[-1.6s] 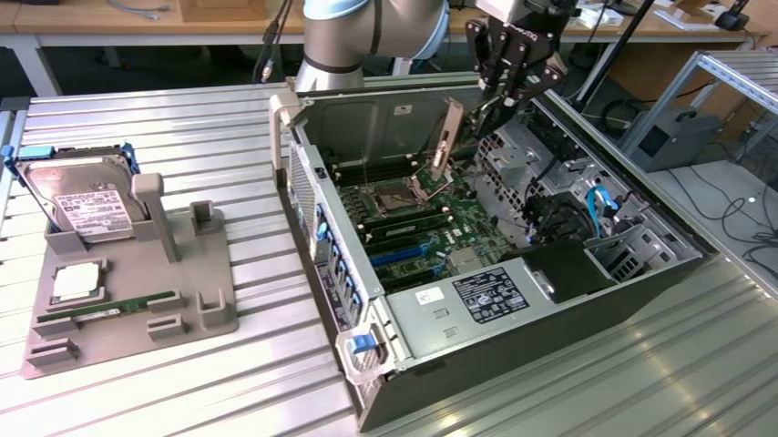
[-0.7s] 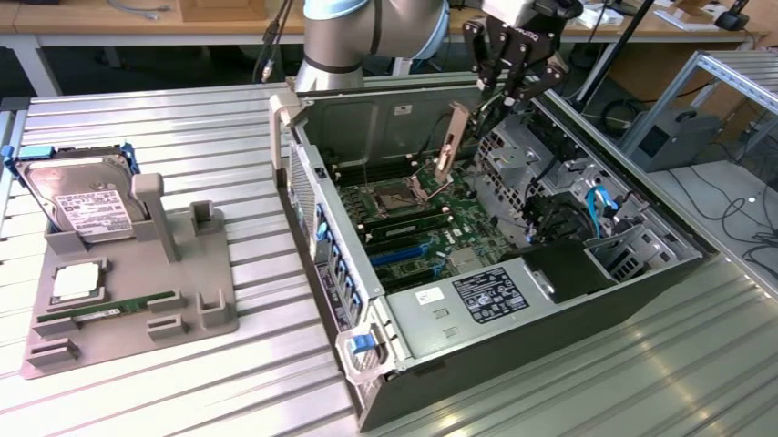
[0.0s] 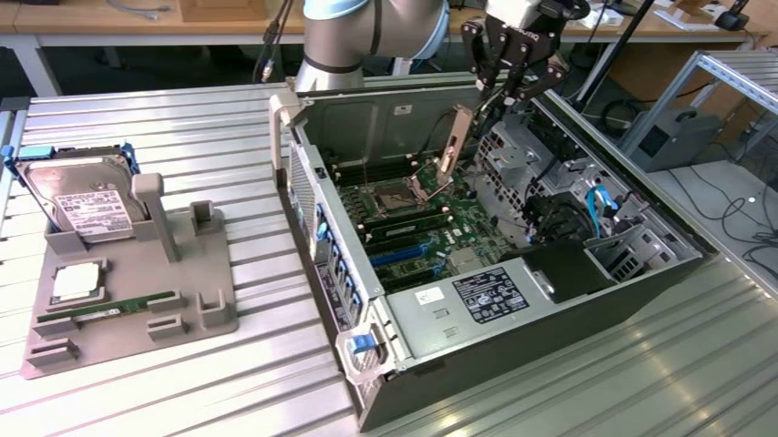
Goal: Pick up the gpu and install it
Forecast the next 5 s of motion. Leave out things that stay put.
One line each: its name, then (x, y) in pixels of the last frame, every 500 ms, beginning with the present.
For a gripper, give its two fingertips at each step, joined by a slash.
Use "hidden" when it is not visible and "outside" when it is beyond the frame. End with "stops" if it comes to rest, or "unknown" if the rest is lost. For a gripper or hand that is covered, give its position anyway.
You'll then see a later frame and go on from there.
graphics card with metal bracket: (475, 132) (475, 133) (473, 134) (472, 135) (469, 136) (466, 137) (463, 137) (461, 138) (460, 141) stops
gripper: (482, 106)/(494, 113) (483, 107)/(494, 114) (484, 110)/(494, 118) (485, 113)/(494, 121) (486, 117)/(494, 125) (478, 120)/(486, 129) (472, 121)/(479, 130) (471, 126)/(479, 135) (471, 129)/(479, 138) stops

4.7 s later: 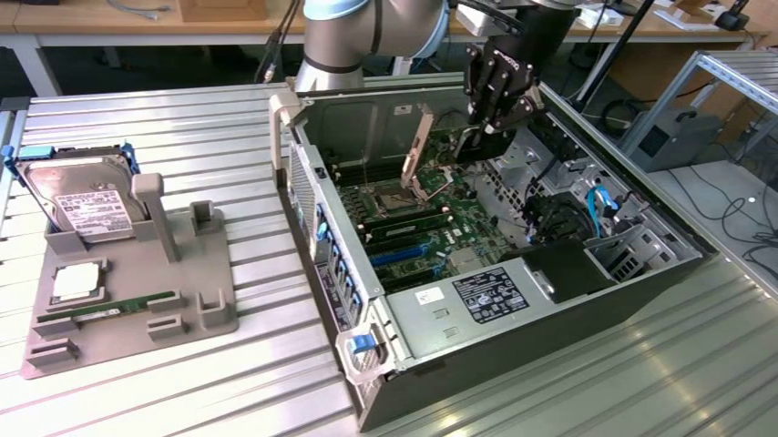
graphics card with metal bracket: (459, 146) (459, 147) (459, 150) (459, 152) (459, 153) (459, 156) (458, 157) (458, 159) stops
gripper: (471, 133)/(479, 141) (471, 135)/(479, 144) (471, 137)/(479, 146) (471, 139)/(479, 148) (471, 140)/(479, 149) (471, 143)/(479, 151) (472, 144)/(479, 153) (471, 146)/(479, 155) stops

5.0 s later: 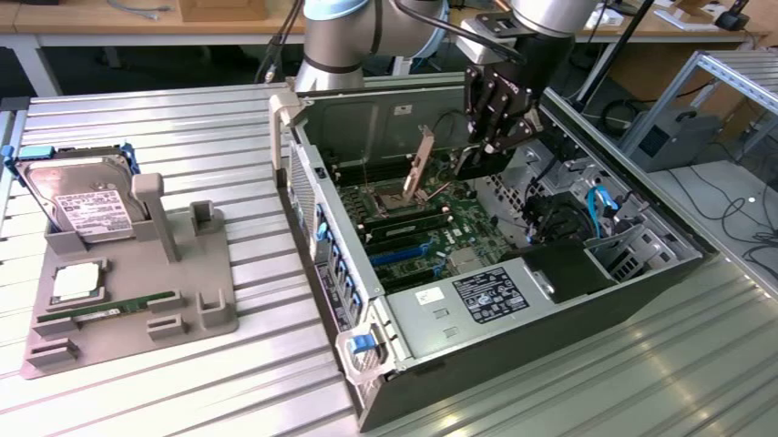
graphics card with metal bracket: (458, 164) (458, 165) (458, 167) (458, 169) (458, 171) (458, 173) (458, 174) stops

